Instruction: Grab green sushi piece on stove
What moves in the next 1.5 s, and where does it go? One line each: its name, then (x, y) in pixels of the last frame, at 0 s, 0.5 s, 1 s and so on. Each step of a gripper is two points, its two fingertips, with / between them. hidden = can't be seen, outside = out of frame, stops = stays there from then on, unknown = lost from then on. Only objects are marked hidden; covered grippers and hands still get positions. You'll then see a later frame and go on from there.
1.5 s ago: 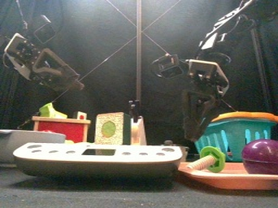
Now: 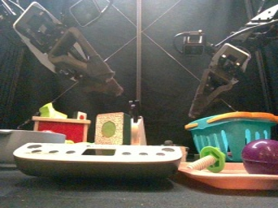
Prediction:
left gripper: (113, 76)/(121, 92) (98, 101)/(112, 116) (100, 122)/(113, 129) (113, 132)/(117, 133)
right gripper: (193, 117)/(190, 116) (192, 119)/(190, 118) (192, 124)/(189, 122) (192, 124)/(190, 122)

